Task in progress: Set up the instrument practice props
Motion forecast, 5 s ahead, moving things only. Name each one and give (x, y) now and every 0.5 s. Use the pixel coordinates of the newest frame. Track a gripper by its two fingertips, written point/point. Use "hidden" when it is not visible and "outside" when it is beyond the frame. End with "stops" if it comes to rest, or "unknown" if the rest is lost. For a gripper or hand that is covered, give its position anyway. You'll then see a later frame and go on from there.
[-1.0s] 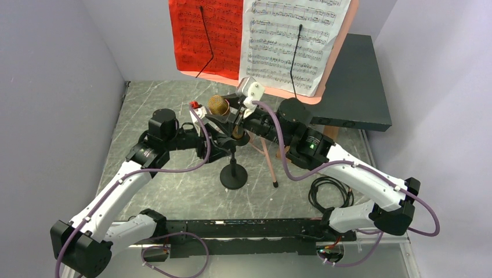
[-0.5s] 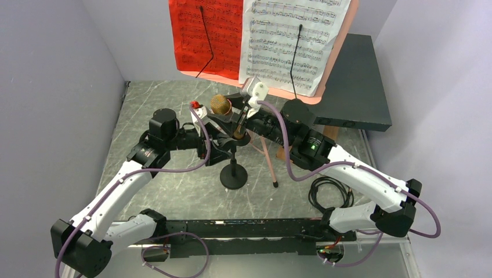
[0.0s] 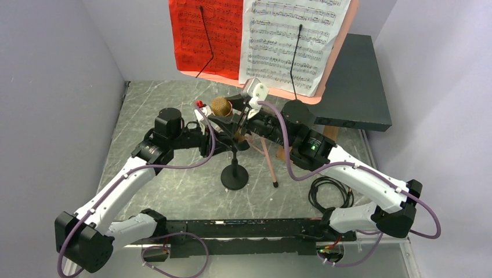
gold microphone: (231, 124) (233, 128) (233, 131) stops
robot's left gripper: (228, 143)/(230, 147) (227, 141)/(231, 149) (226, 141)/(232, 153) (228, 147)/(228, 147) (227, 141)/(232, 157) (223, 138)/(229, 155) stops
robot's right gripper: (209, 115)/(218, 101) (211, 120)/(219, 107) (210, 123)/(218, 109) (211, 123)/(219, 110) (214, 121)/(222, 108) (212, 121)/(221, 108) (211, 121)/(220, 109) (217, 130)/(234, 109) (222, 138)/(232, 128) (223, 141)/(229, 134) (222, 143)/(228, 136)

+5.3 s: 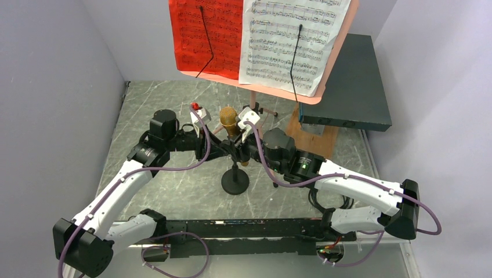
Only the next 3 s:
robot's left gripper: (226, 147)/(228, 153) (226, 149)/(228, 154) (226, 150)/(228, 155) (221, 144)/(227, 162) (201, 128)/(214, 149) (145, 107)/(171, 128) (125, 106)/(156, 124)
robot's right gripper: (222, 143)/(228, 137) (222, 145)/(228, 139) (221, 146)/(227, 139) (220, 153)/(239, 133) (246, 153)/(263, 130) (308, 126)/(330, 103) (322, 115)/(346, 98)

